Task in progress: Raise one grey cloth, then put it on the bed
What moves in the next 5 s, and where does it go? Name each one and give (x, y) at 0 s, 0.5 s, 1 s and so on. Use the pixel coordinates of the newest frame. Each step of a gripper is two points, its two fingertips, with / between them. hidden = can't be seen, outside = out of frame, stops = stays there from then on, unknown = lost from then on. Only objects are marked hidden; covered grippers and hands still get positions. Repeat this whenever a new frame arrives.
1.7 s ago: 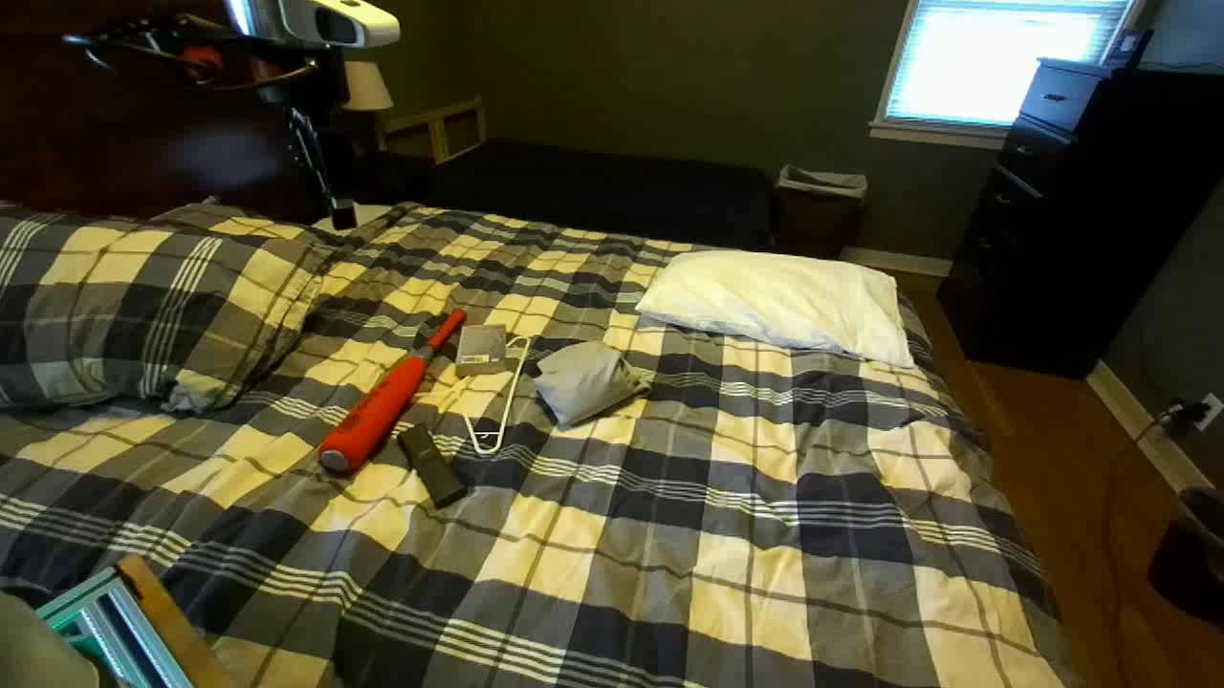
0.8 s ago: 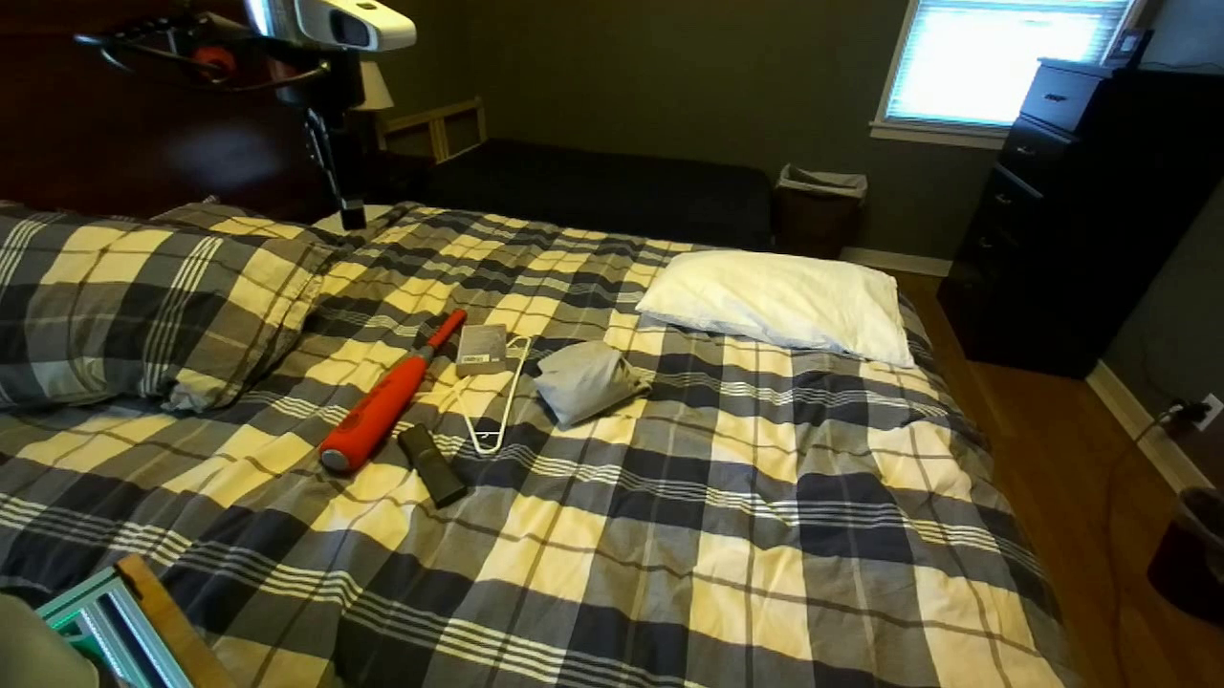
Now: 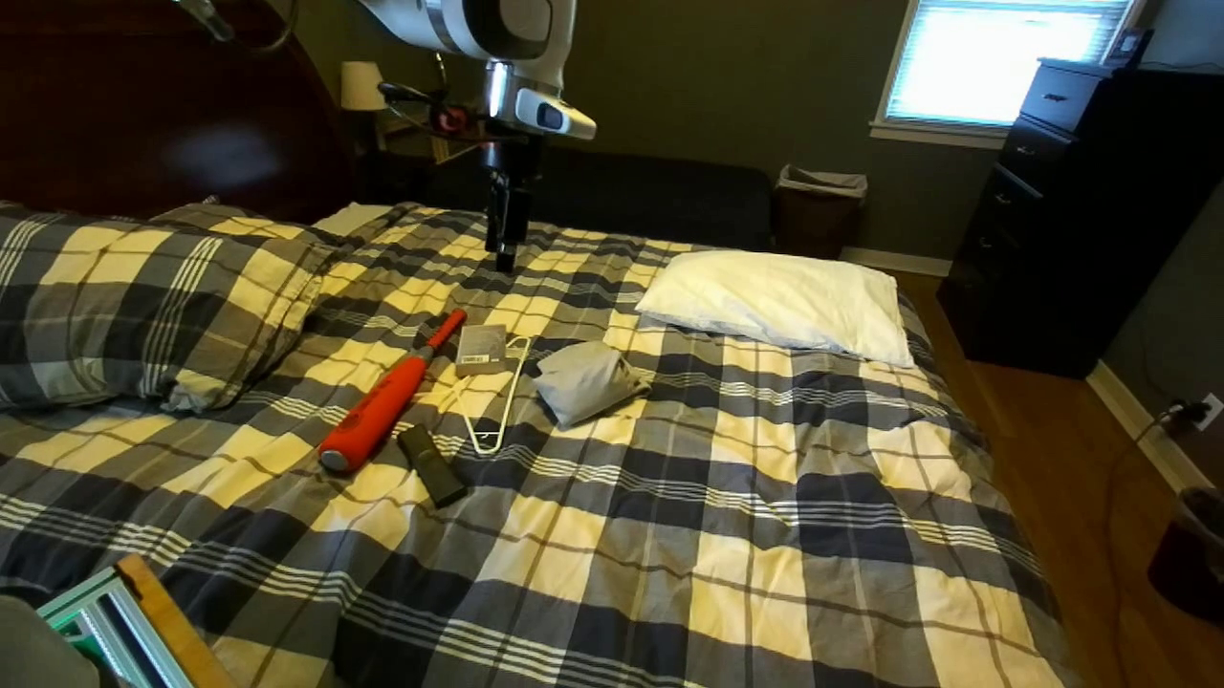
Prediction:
gripper: (507, 273)/(496, 255) (514, 267)/(503, 250) (576, 294)/(569, 286) (577, 307)/(564, 302) (604, 312)/(591, 306) (599, 335)/(583, 329) (604, 330)/(588, 324) (598, 337)/(581, 330) (588, 351)/(568, 343) (593, 361)/(573, 352) (604, 374)/(583, 364)

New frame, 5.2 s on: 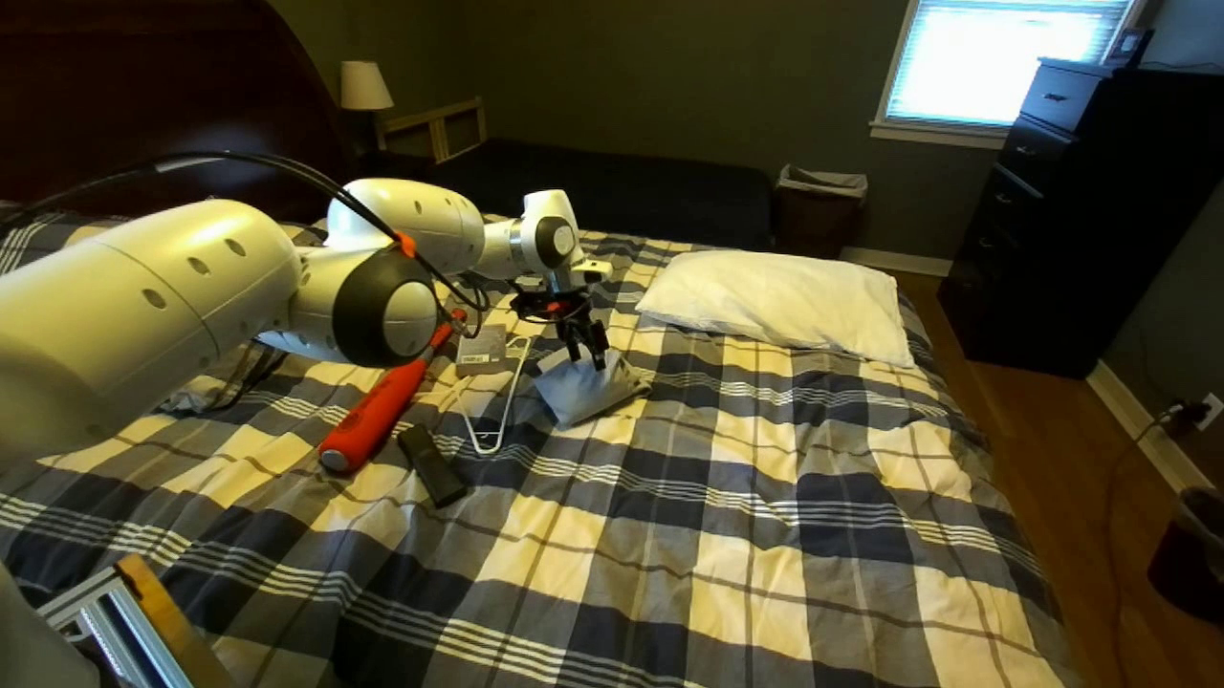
gripper: (603, 369)/(580, 361) (596, 350)/(569, 346) (597, 351)/(570, 347) (584, 359)/(565, 348) (575, 379)/(562, 366) (573, 385)/(564, 373) (577, 379)/(570, 369) (594, 405)/(587, 395) (600, 413)/(596, 407) (594, 398)/(593, 397) (566, 367)/(565, 367)

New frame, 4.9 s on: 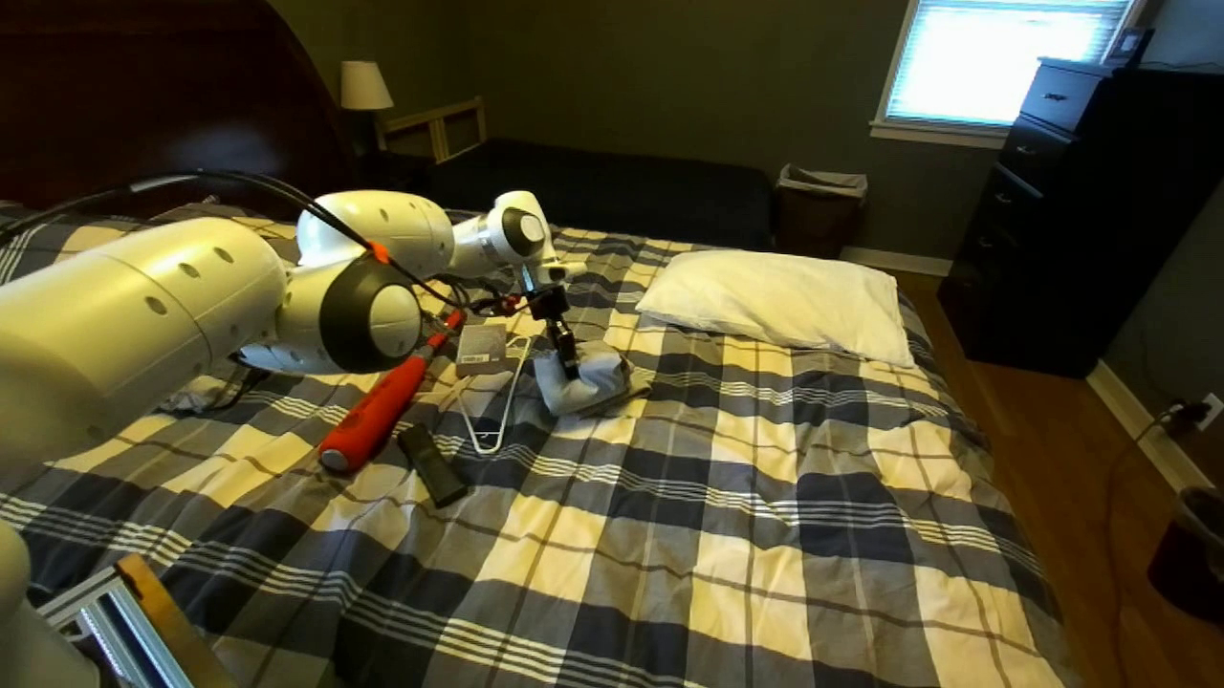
grey cloth: (578, 376) (568, 356) (564, 319) (516, 276) (491, 274) (473, 282) (457, 289) stops
gripper: (577, 377)/(576, 377) (558, 343)/(557, 343) (561, 300)/(560, 301) (510, 248)/(508, 250) (498, 241)/(496, 243) (470, 247)/(468, 249) (451, 259)/(450, 262) (450, 259)/(448, 261) (446, 251)/(444, 253) (436, 257)/(434, 259) (452, 248)/(450, 249)

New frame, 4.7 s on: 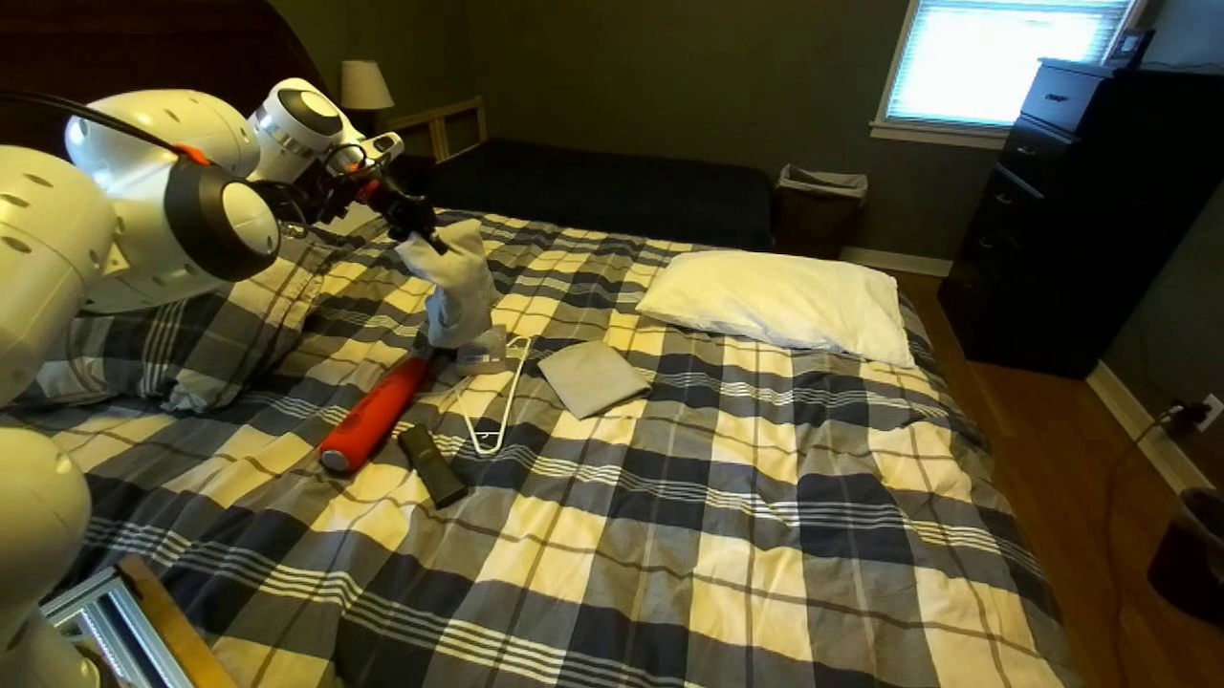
grey cloth: (453, 283) (461, 287) (469, 290) (477, 306) (486, 312) (516, 325) (548, 344) (577, 364) (578, 369) (573, 379) (575, 386)
gripper: (446, 250)/(444, 252) (452, 248)/(450, 250) (467, 253)/(464, 255) (481, 274)/(478, 276) (486, 276)/(483, 278) (524, 285)/(521, 286) (578, 314)/(574, 315) (604, 335)/(601, 336) (580, 346)/(577, 347) (563, 364)/(549, 363) (583, 387)/(551, 375)

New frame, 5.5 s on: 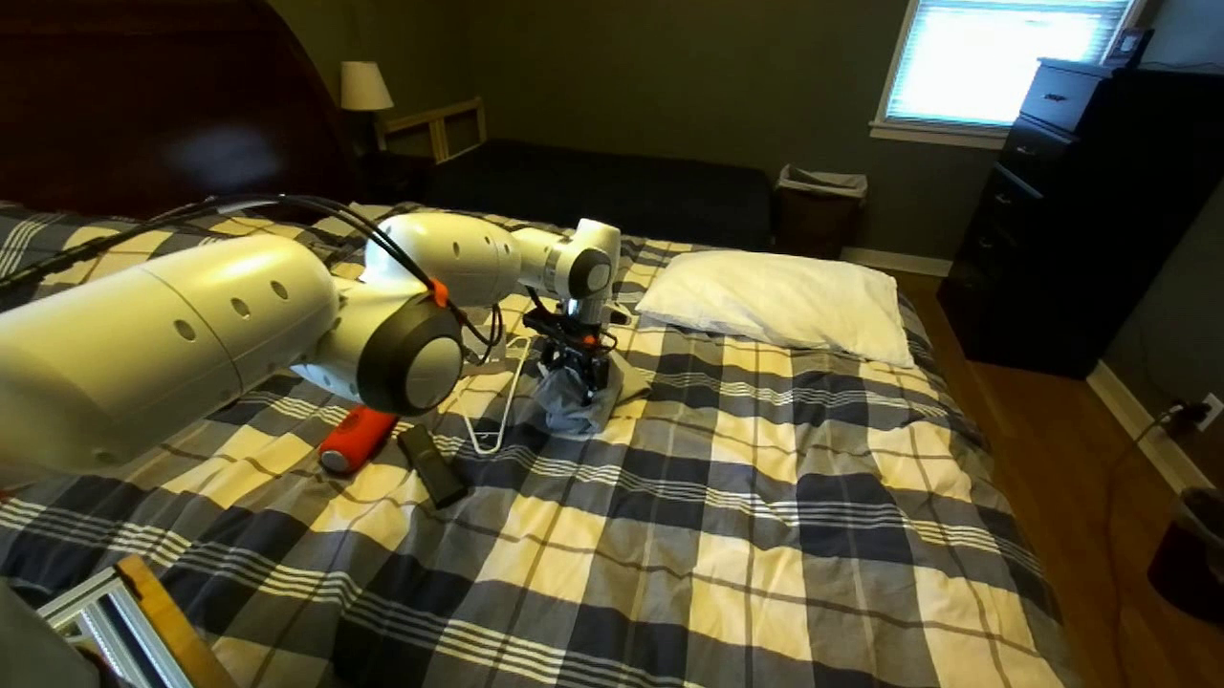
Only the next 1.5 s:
gripper: (588, 405)/(555, 389) (577, 327)/(544, 315) (546, 303)/(519, 296) (571, 312)/(552, 299)

